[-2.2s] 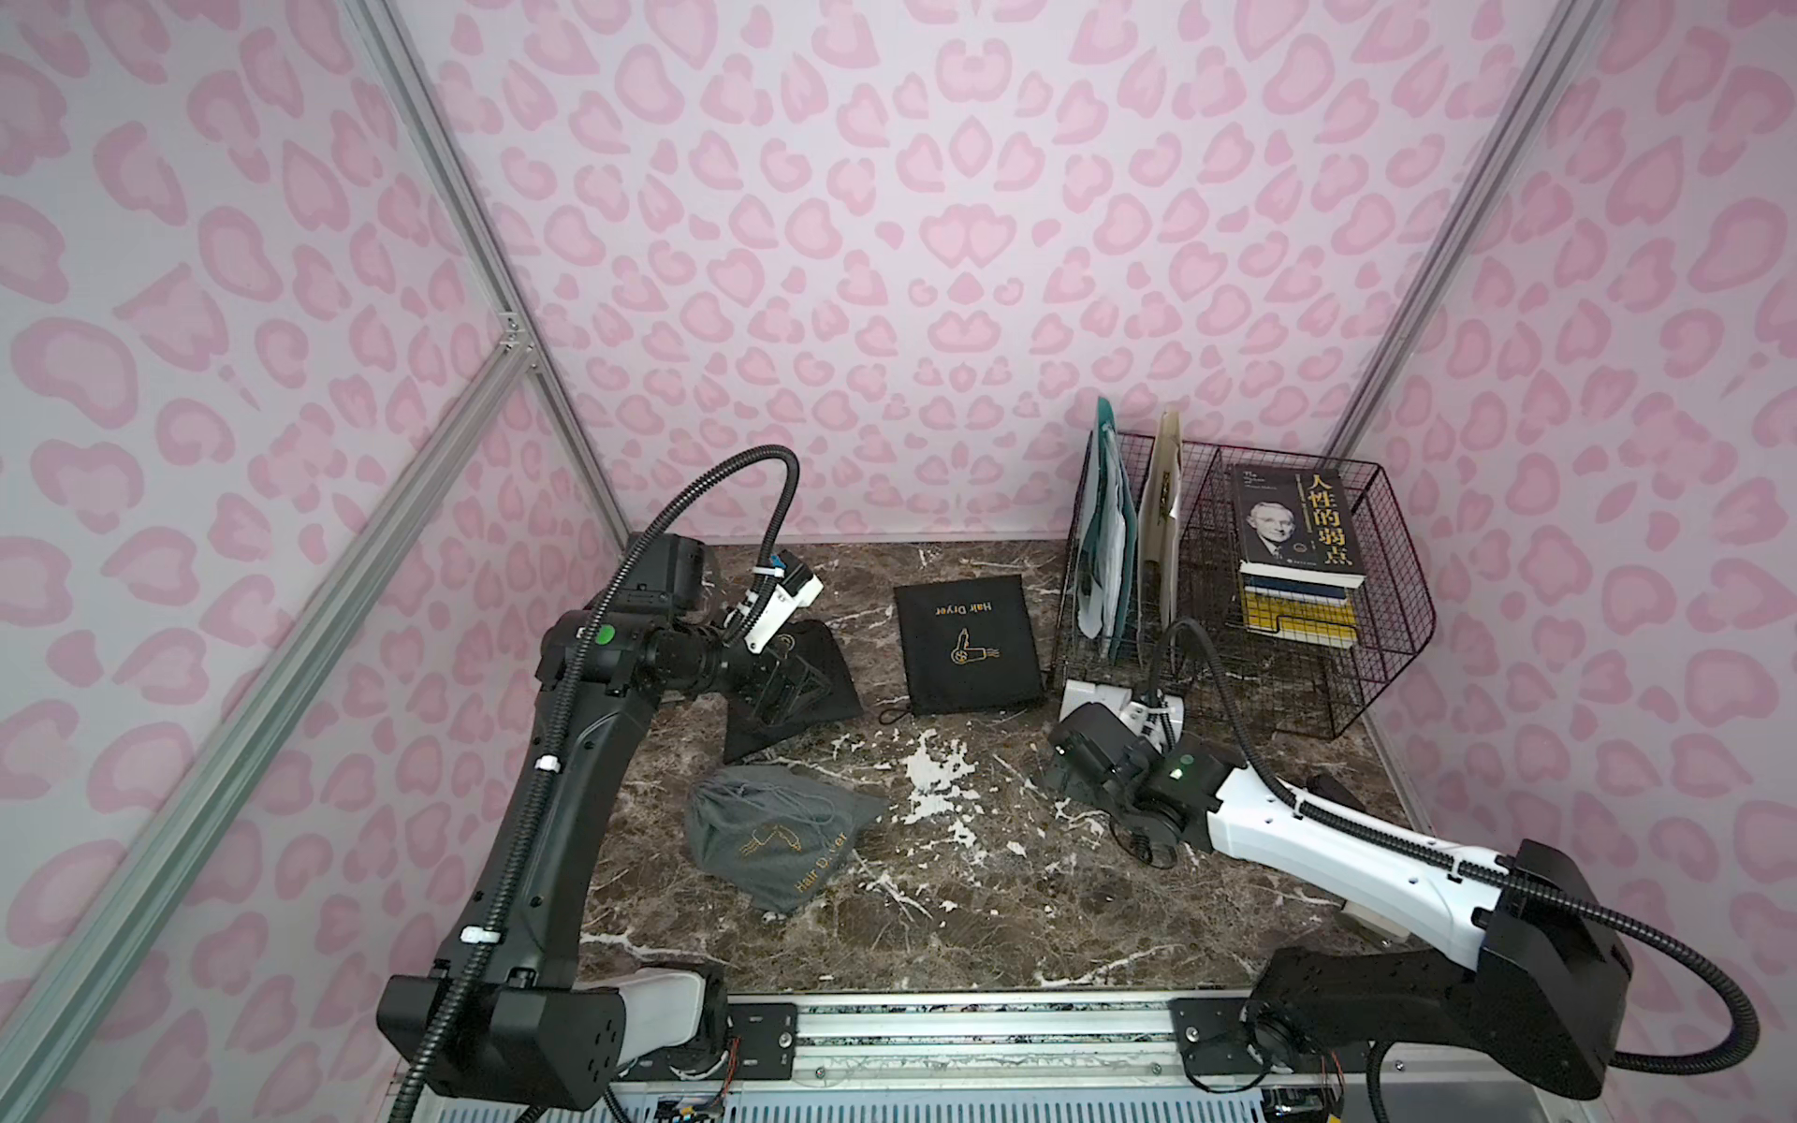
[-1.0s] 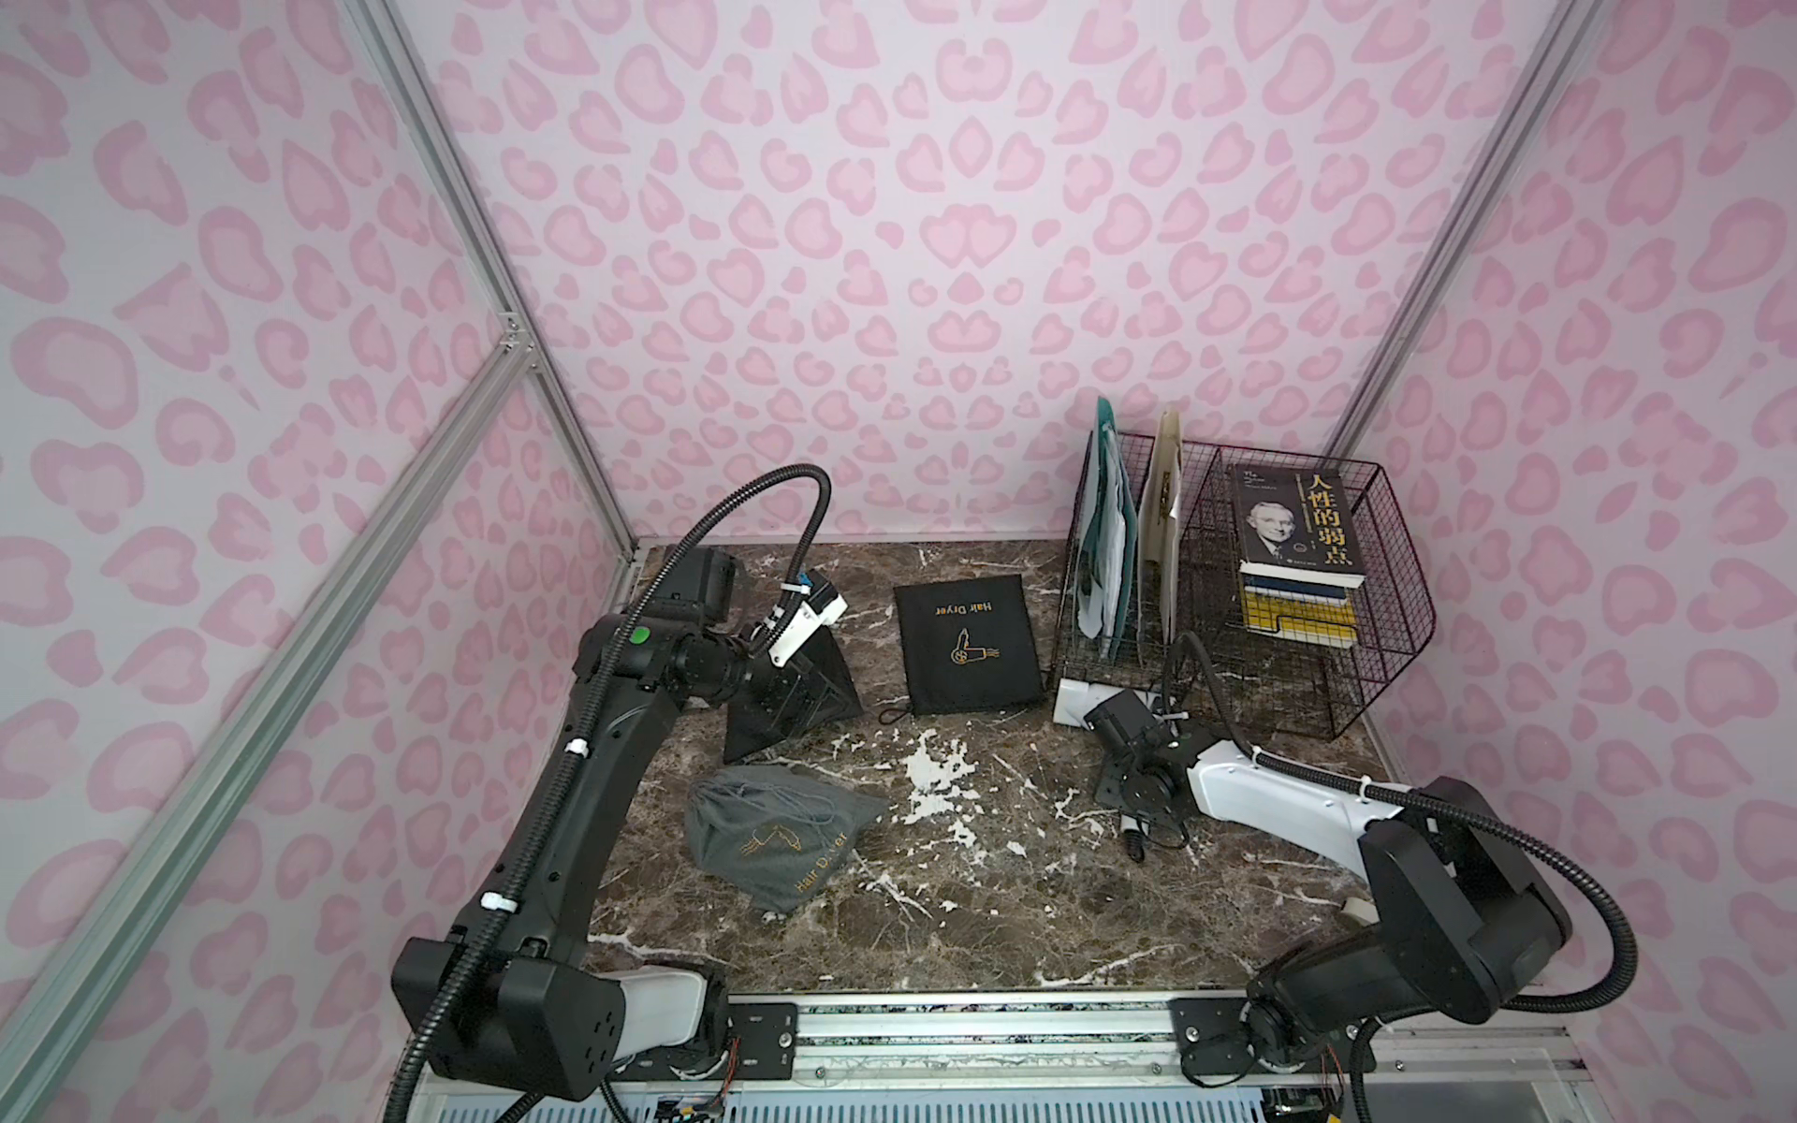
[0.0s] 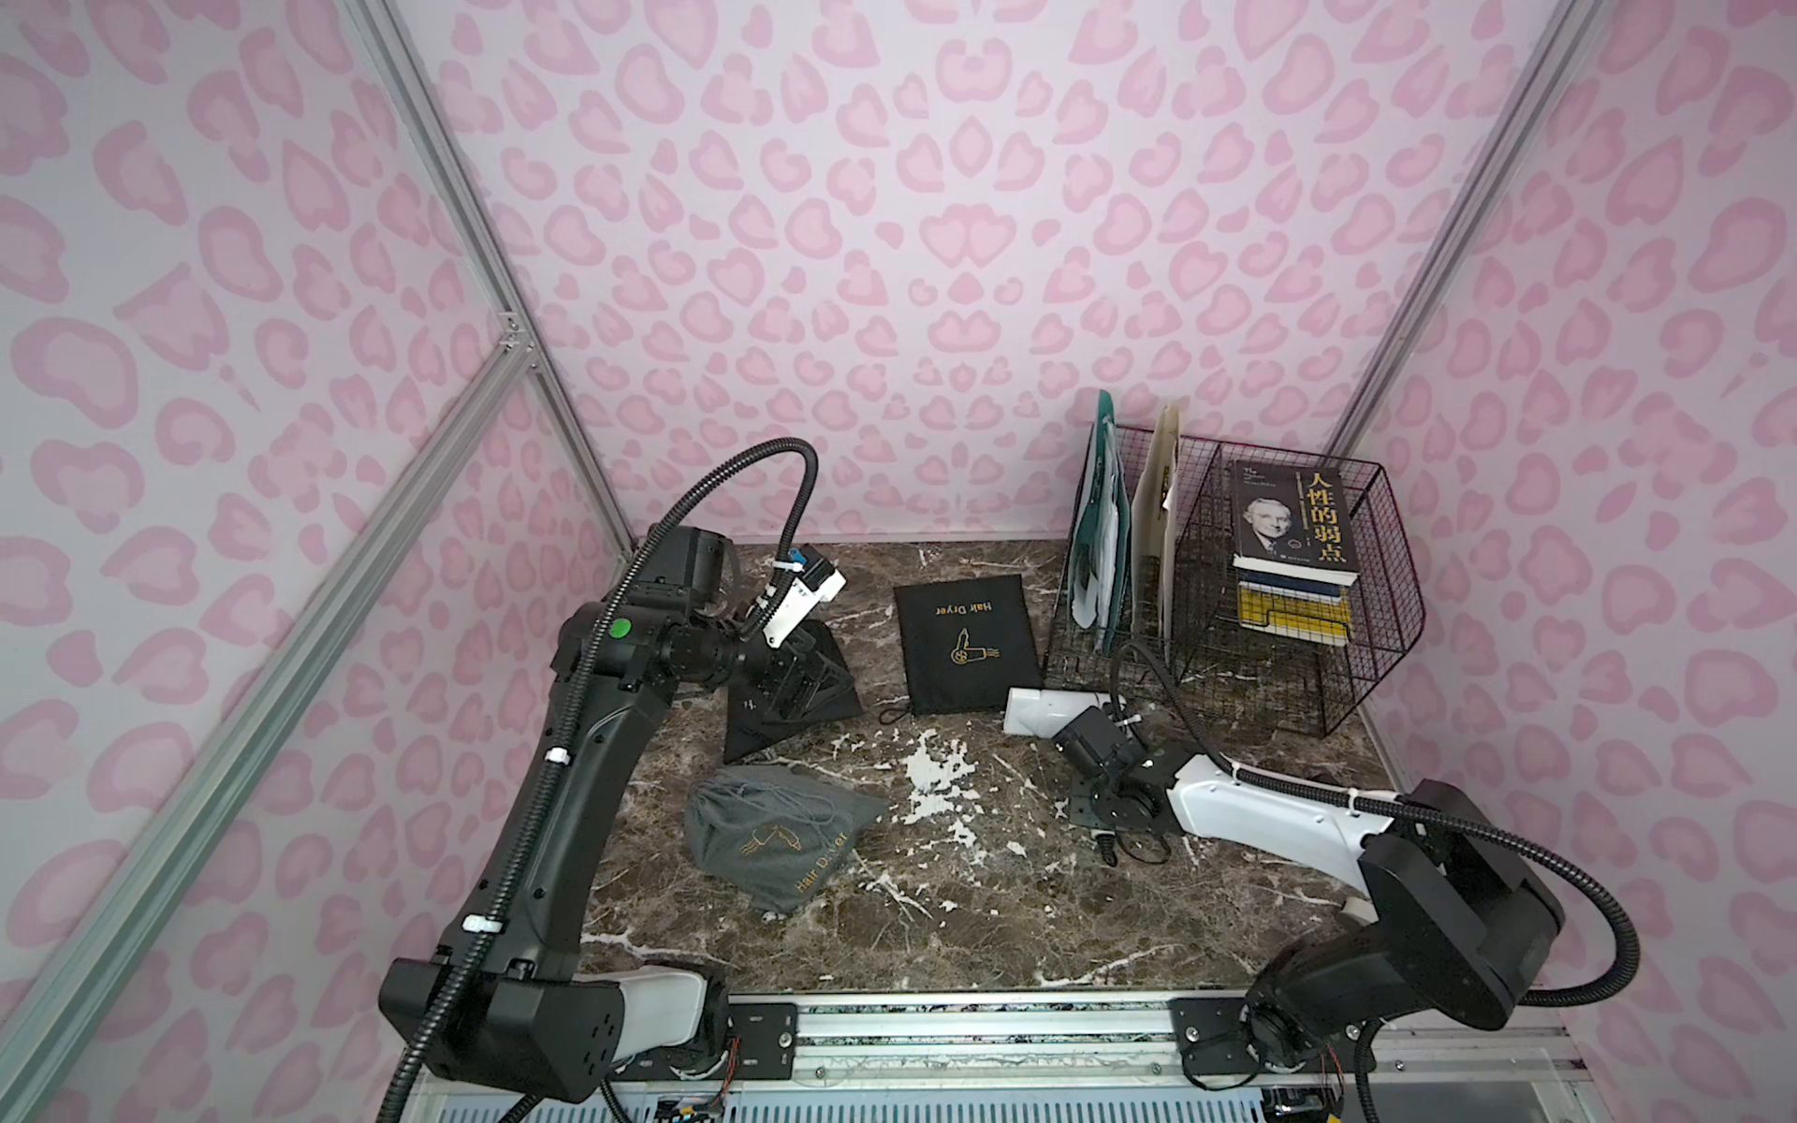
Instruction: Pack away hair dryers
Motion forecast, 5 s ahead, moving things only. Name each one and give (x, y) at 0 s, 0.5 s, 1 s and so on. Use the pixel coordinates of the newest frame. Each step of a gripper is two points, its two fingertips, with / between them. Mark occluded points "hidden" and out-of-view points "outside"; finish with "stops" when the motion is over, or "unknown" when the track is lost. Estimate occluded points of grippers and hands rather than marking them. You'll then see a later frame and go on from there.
white hair dryer: (1078, 736) (963, 713) (927, 716) (892, 718) (883, 721) (882, 724) (883, 723) (884, 721) (879, 719) (868, 710) (882, 716)
robot's left gripper: (812, 644)/(850, 682) (802, 602)/(850, 654) (824, 632)/(866, 690) (829, 678)/(866, 733) (862, 695)/(884, 751) (872, 693)/(885, 746) (874, 695)/(885, 753) (875, 703)/(883, 747) (867, 693)/(876, 743) (861, 679)/(868, 736) (873, 690)/(879, 744)
robot's right gripper: (1084, 803)/(1111, 806) (995, 786)/(1022, 777) (940, 770)/(968, 753) (942, 768)/(971, 750) (945, 771)/(976, 754) (943, 775)/(974, 757) (948, 772)/(979, 755) (946, 770)/(977, 754) (918, 767)/(983, 732) (921, 784)/(983, 724) (969, 790)/(1005, 739)

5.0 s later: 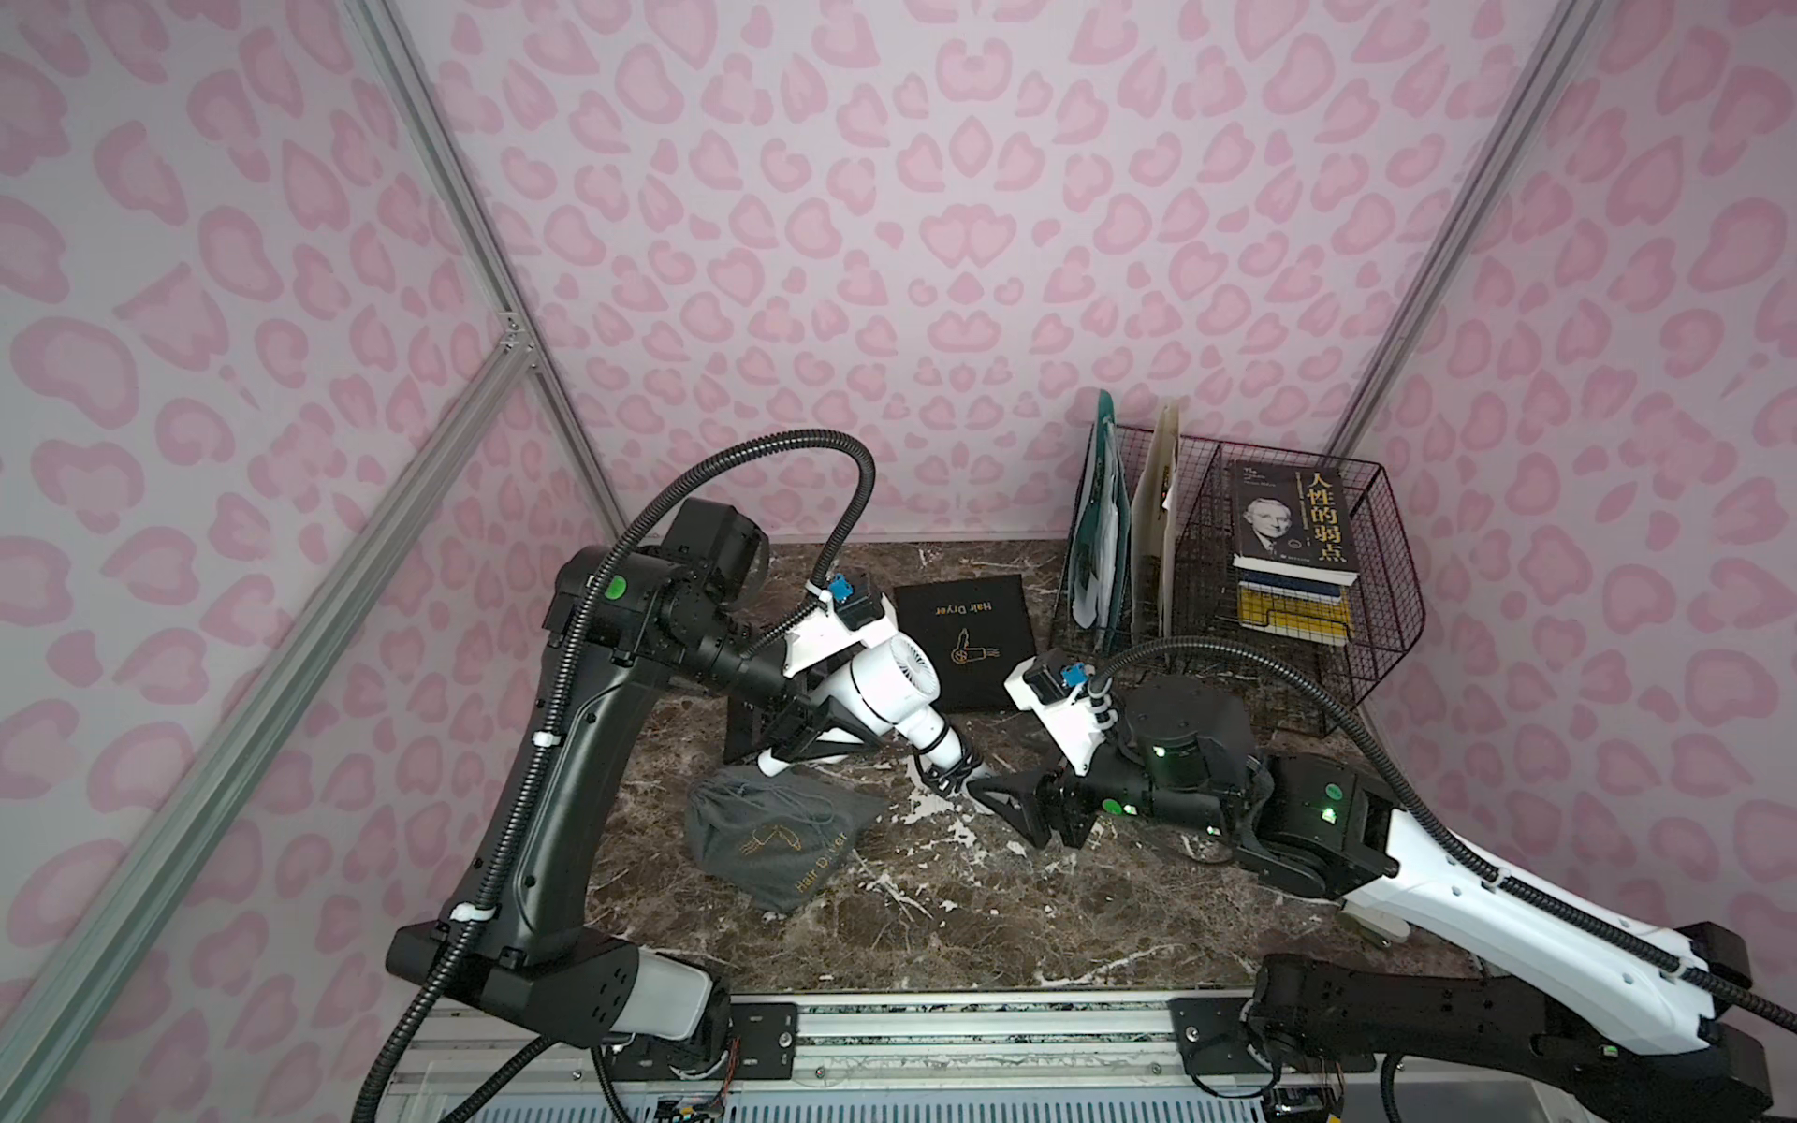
white hair dryer: (882, 716) (884, 713) (884, 716) (883, 719) (882, 722) (887, 721) (893, 720) (898, 719) (900, 709) (907, 681) (907, 677)
robot's left gripper: (873, 690)/(879, 744) (880, 692)/(885, 745) (886, 691)/(890, 743) (879, 712)/(888, 757) (882, 706)/(900, 740) (891, 693)/(910, 726) (902, 701)/(921, 723) (905, 696)/(924, 717) (909, 696)/(928, 707) (926, 665)/(935, 674) (927, 660)/(934, 669)
robot's right gripper: (969, 790)/(1006, 739) (976, 796)/(998, 758) (985, 802)/(990, 783) (972, 822)/(976, 801) (946, 824)/(952, 807) (905, 810)/(915, 796) (911, 809)/(923, 797) (897, 796)/(911, 785) (881, 785)/(897, 779) (884, 763)/(902, 738) (917, 748)/(930, 724)

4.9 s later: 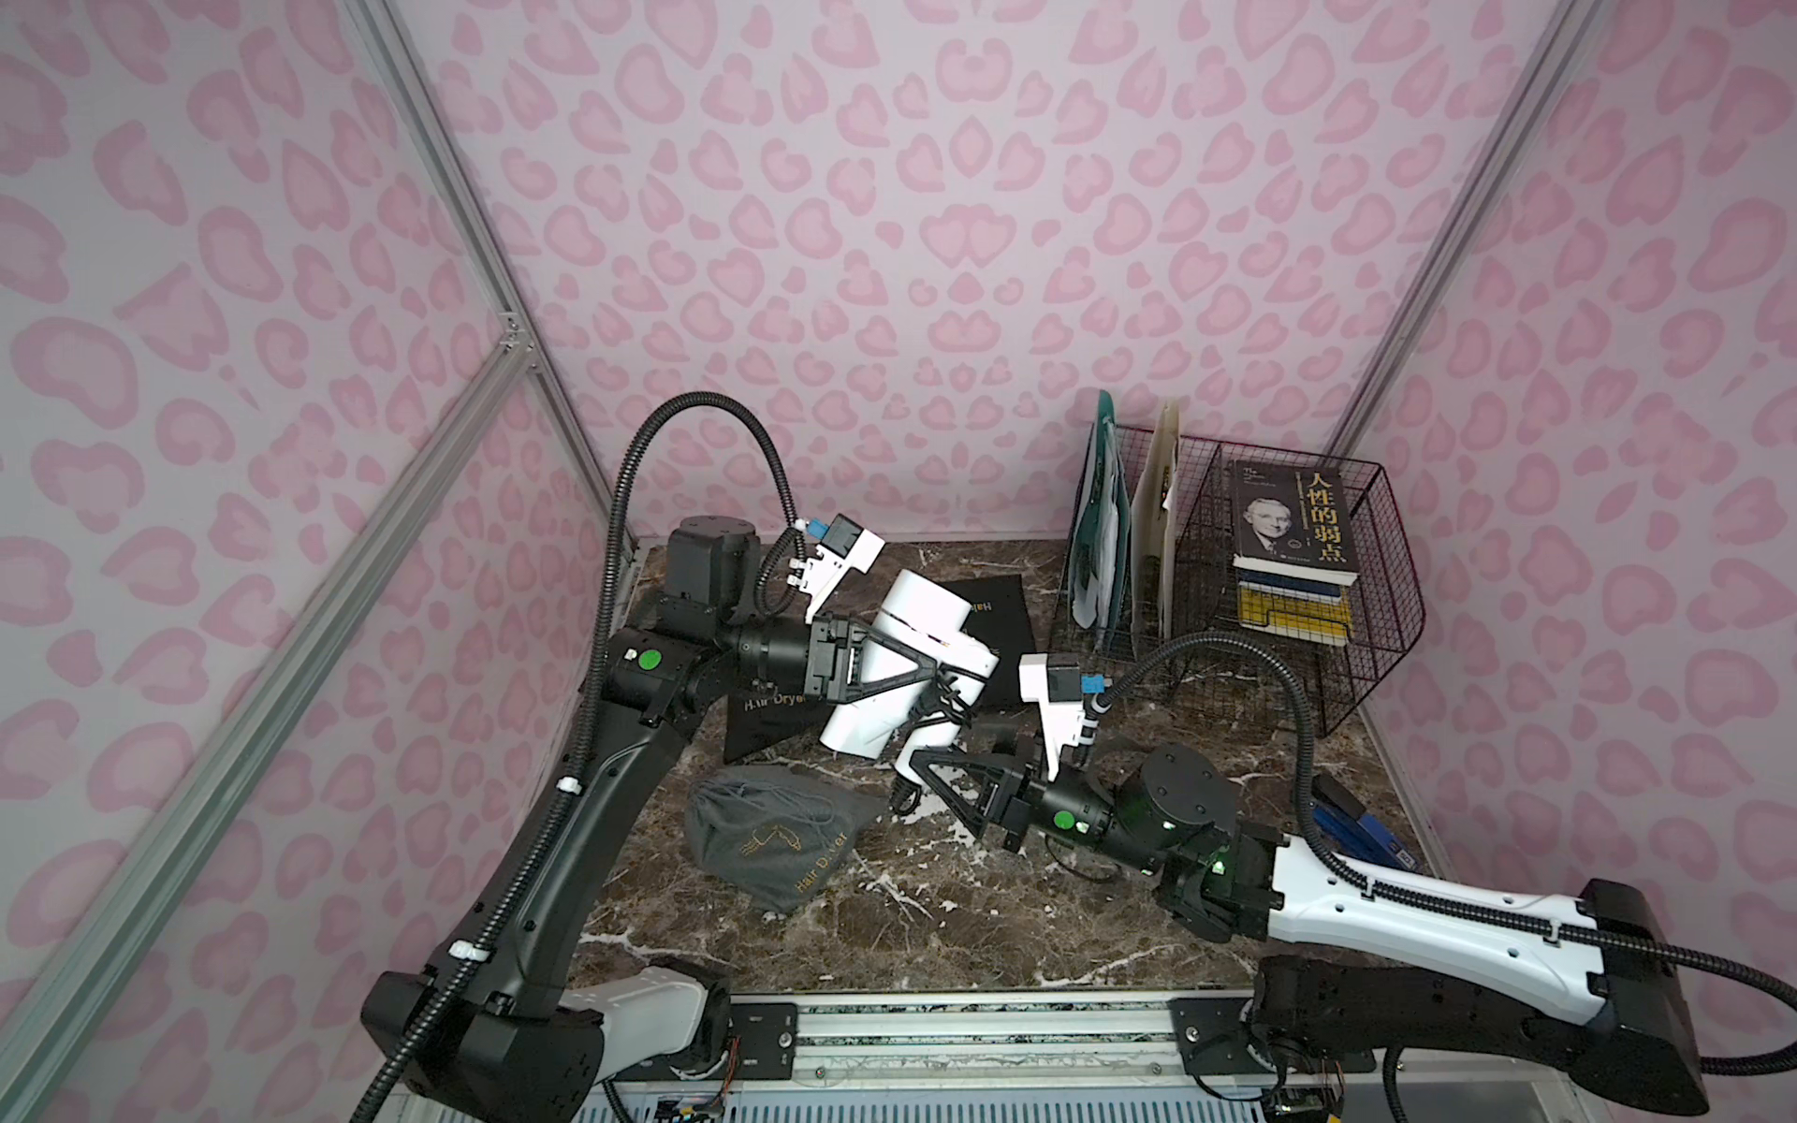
white hair dryer: (907, 677) (907, 678) (907, 674) (907, 669) (905, 668) (922, 665) (965, 659) (1089, 640) (1095, 651) (1101, 659) (1109, 665)
robot's left gripper: (927, 660)/(934, 670) (926, 658)/(934, 668) (928, 657)/(934, 666) (927, 646)/(932, 656) (926, 648)/(932, 658) (927, 649)/(931, 663) (905, 628)/(929, 660) (875, 621)/(912, 649) (936, 668)/(957, 700) (948, 681)/(966, 717) (950, 684)/(963, 715)
robot's right gripper: (915, 753)/(929, 726) (910, 735)/(924, 714) (908, 728)/(921, 705) (915, 747)/(925, 725) (898, 734)/(907, 714) (899, 729)/(904, 717) (949, 710)/(958, 703) (1069, 682)/(1080, 683) (1072, 692)/(1087, 694) (1089, 697)/(1104, 699) (1094, 697)/(1108, 701)

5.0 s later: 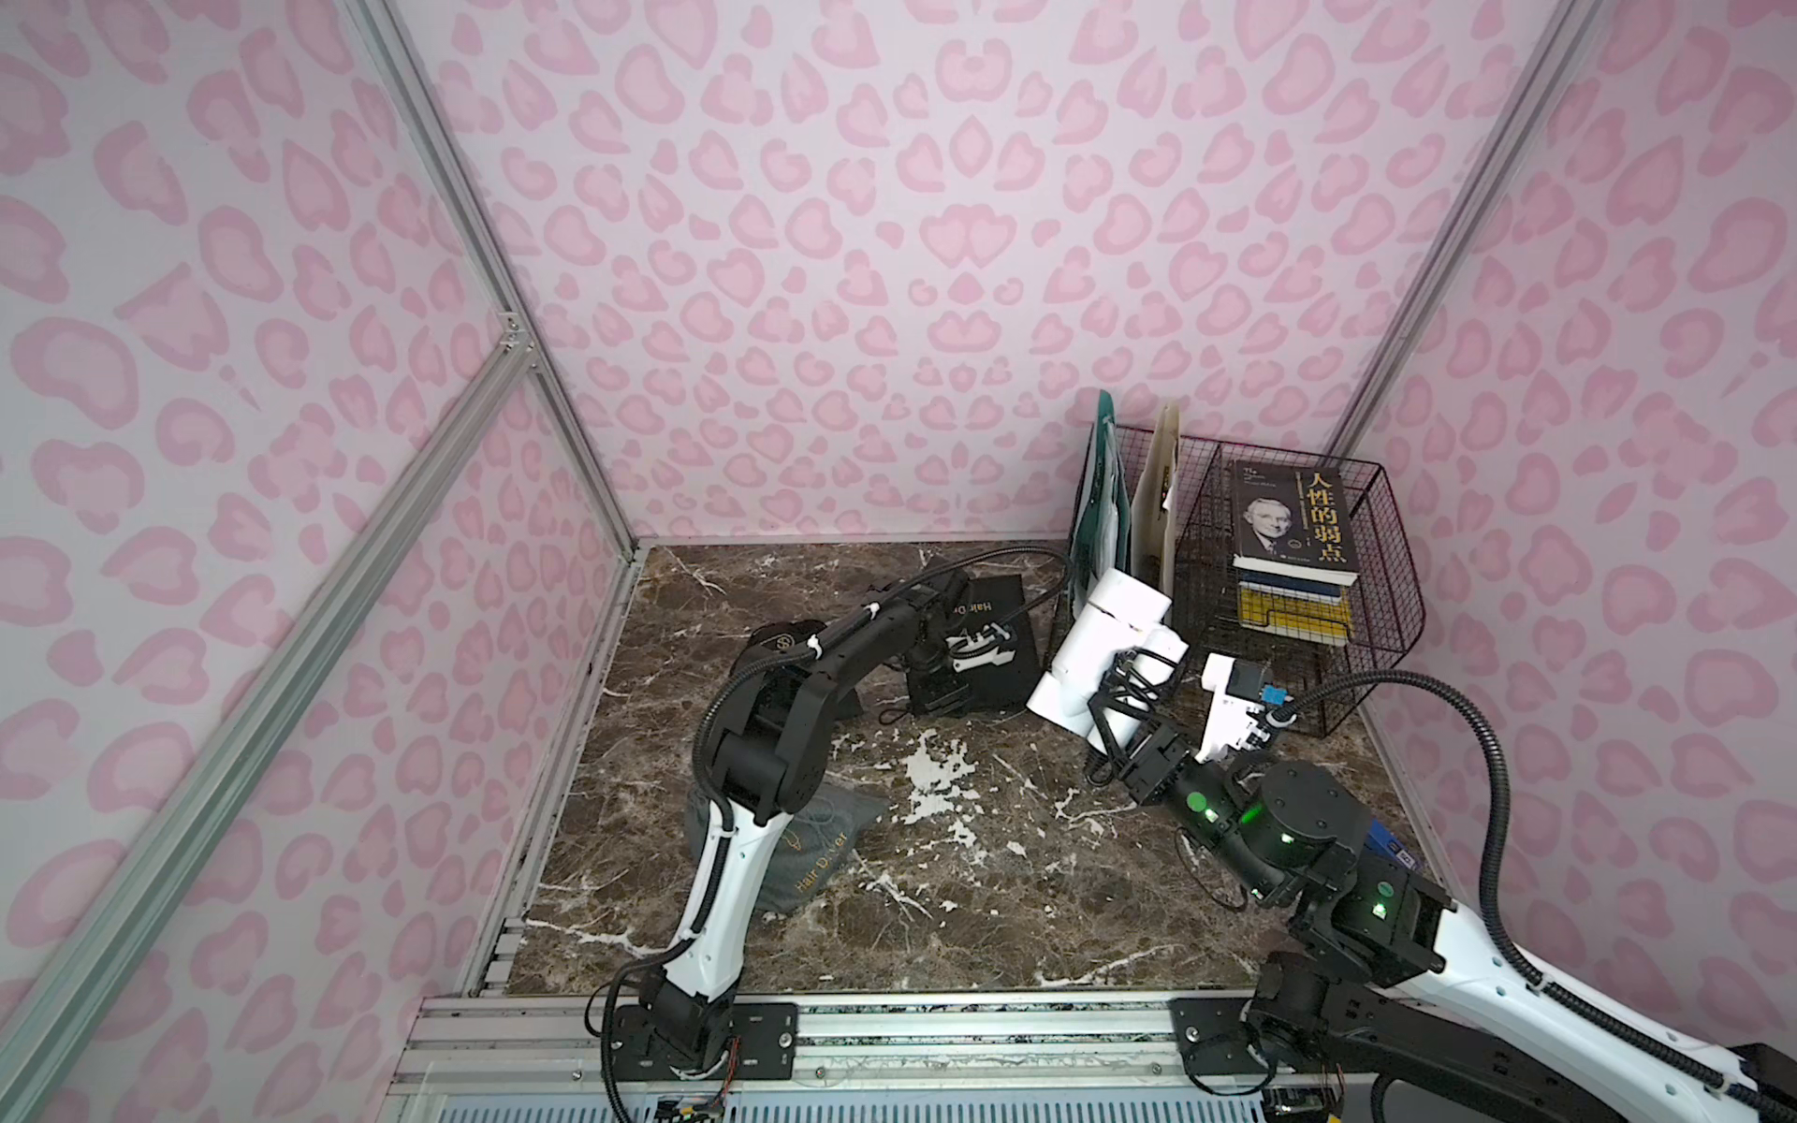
white hair dryer: (1109, 665) (1115, 665) (1108, 664) (1111, 666) (1134, 670) (1126, 663) (1028, 733) (1011, 752) (985, 772) stops
black drawstring bag: (969, 643) (969, 643) (953, 696) (944, 741) (947, 743) (955, 736) (945, 715) (946, 716) (941, 705) (994, 699) (994, 690)
robot's left gripper: (950, 684)/(963, 715) (954, 699)/(956, 705) (942, 712)/(943, 715) (915, 792)/(917, 798) (929, 789)/(931, 793) (943, 731)/(944, 733) (960, 678)/(962, 680) (962, 683)/(963, 684) (969, 690)/(972, 692) (990, 726)/(991, 728) (992, 764)/(993, 766)
robot's right gripper: (1094, 697)/(1108, 701) (1102, 700)/(1116, 703) (1098, 688)/(1112, 691) (1099, 699)/(1114, 701) (1121, 712)/(1136, 712) (1113, 707)/(1127, 705) (1011, 783)/(1030, 775) (1008, 785)/(1031, 783) (980, 801)/(1005, 798) (974, 799)/(997, 797) (1000, 790)/(1020, 792)

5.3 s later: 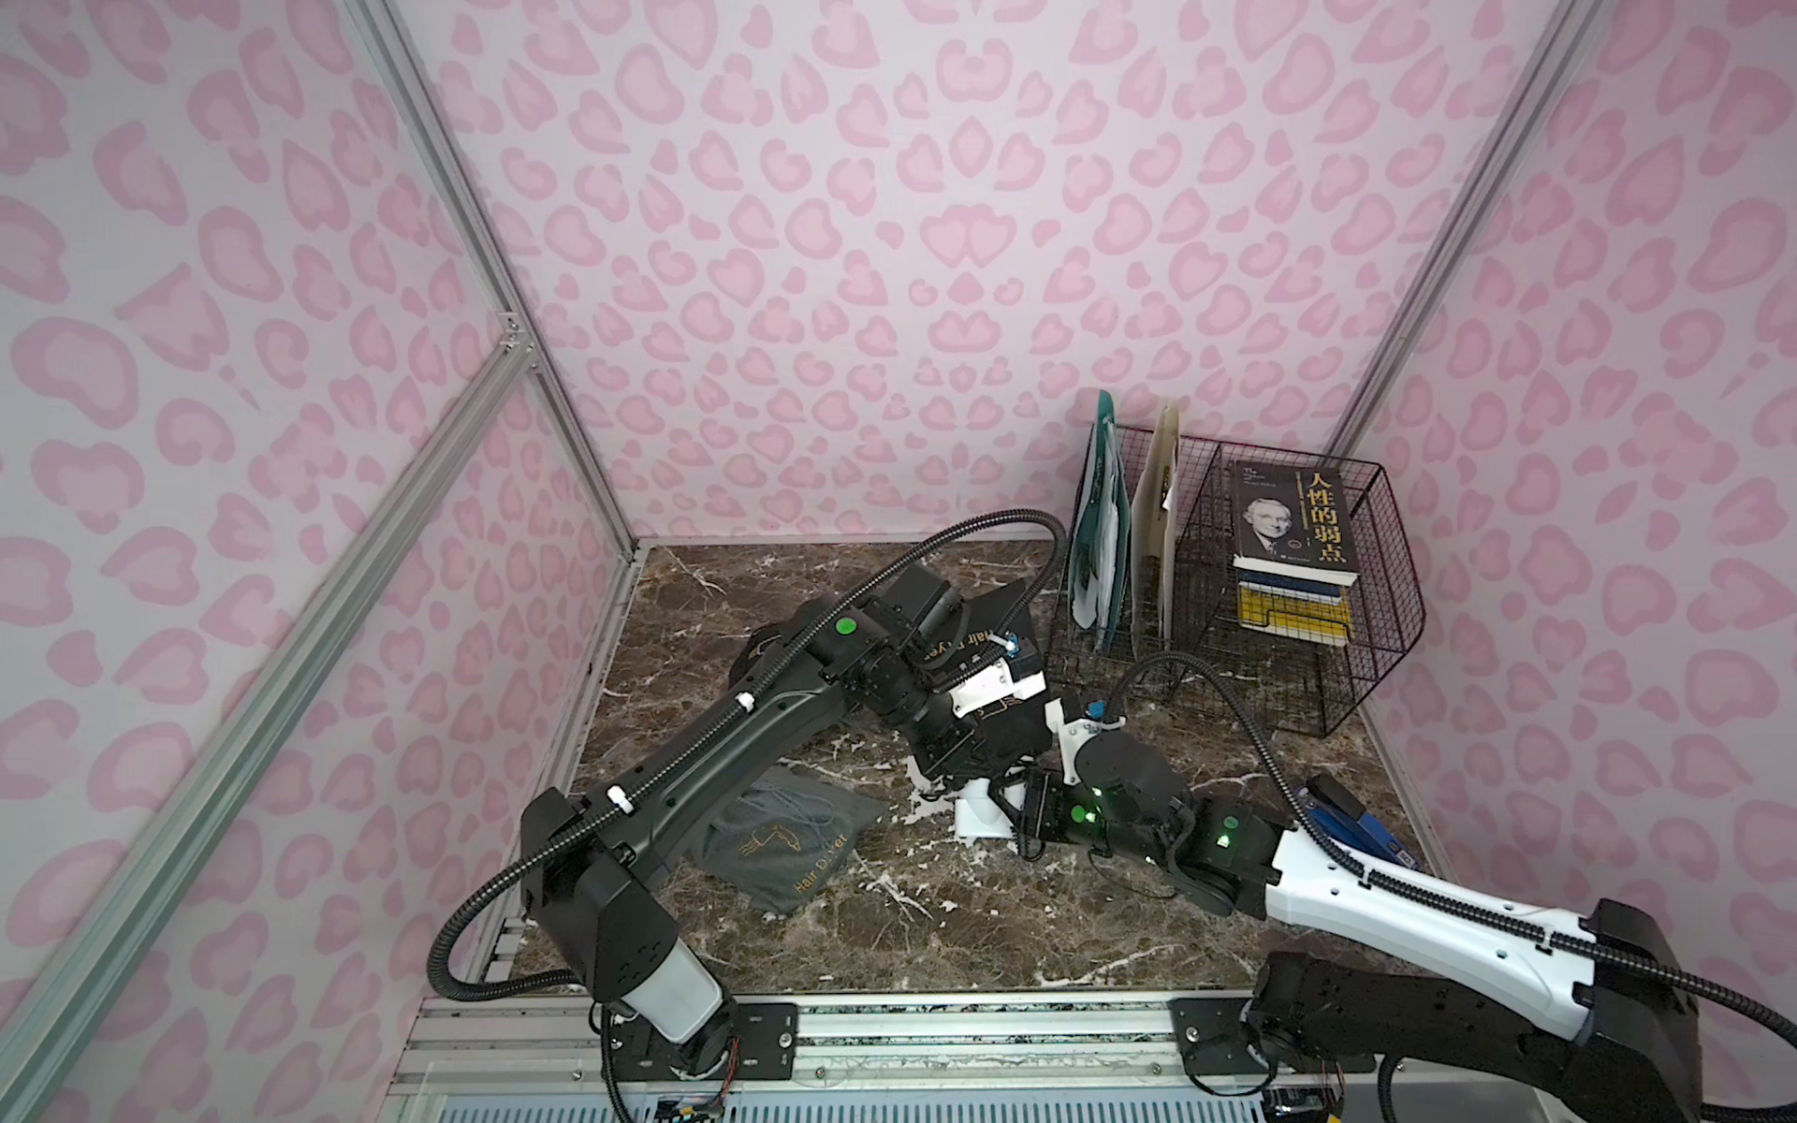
white hair dryer: (997, 769) (997, 783) (991, 780) (984, 797) (976, 803) (964, 785) (960, 775) (960, 774) (972, 776) (973, 767) (955, 765)
black drawstring bag: (994, 685) (991, 713) (980, 707) (951, 741) (933, 760) (935, 750) (925, 737) (927, 732) (919, 737) (965, 758) (963, 766)
robot's left gripper: (996, 772)/(998, 774) (979, 791)/(980, 794) (991, 799)/(992, 801) (993, 787)/(994, 789) (999, 762)/(1000, 765) (984, 724)/(985, 726) (978, 698)/(979, 700) (980, 697)/(982, 699) (985, 703)/(986, 705) (973, 706)/(975, 708) (941, 688)/(943, 689)
robot's right gripper: (992, 788)/(1013, 791) (994, 800)/(1012, 804) (987, 794)/(1004, 798) (992, 787)/(1018, 793) (1017, 771)/(1042, 773) (1035, 766)/(1060, 766) (1035, 783)/(1058, 785) (994, 782)/(1019, 782) (994, 771)/(1011, 771) (1017, 767)/(1018, 767) (1019, 757)/(1020, 757)

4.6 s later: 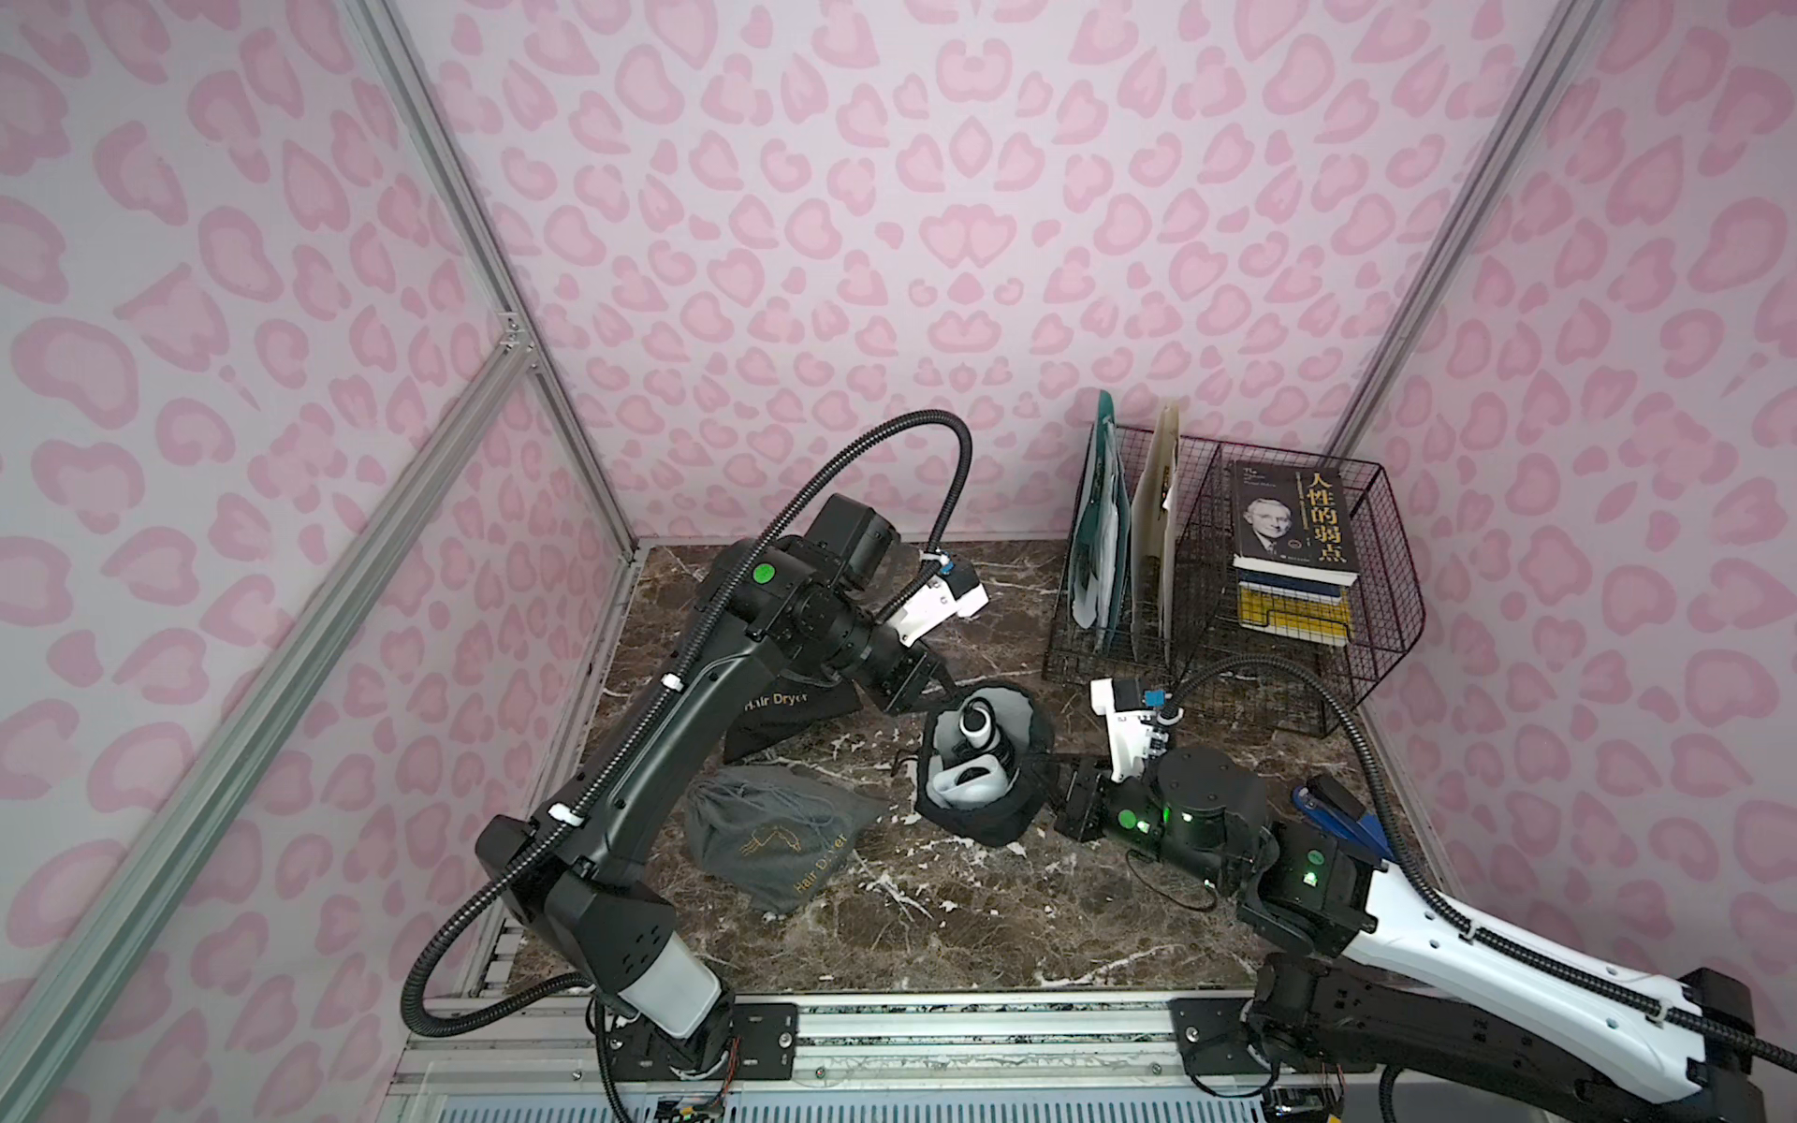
white hair dryer: (971, 764) (949, 765) (933, 773) (939, 779) (957, 773) (963, 774) stops
black drawstring bag: (983, 764) (956, 767) (939, 776) (943, 785) (952, 782) stops
robot's left gripper: (956, 701)/(957, 702) (933, 687)/(935, 689) (904, 728)/(906, 730) (910, 734)/(914, 739) (910, 713)/(931, 742) (904, 745)/(922, 777) (912, 778)/(921, 797) (913, 794)/(914, 795) stops
robot's right gripper: (1022, 759)/(1023, 759) (1009, 759)/(1010, 758) (980, 757)/(980, 757) (989, 768)/(990, 768) (1003, 774)/(1004, 774) (1005, 774)/(1005, 774) (1009, 774)/(1010, 774) (1014, 774)/(1015, 774) (1021, 776)/(1042, 773) (1040, 788)/(1061, 785) (1033, 788)/(1052, 785)

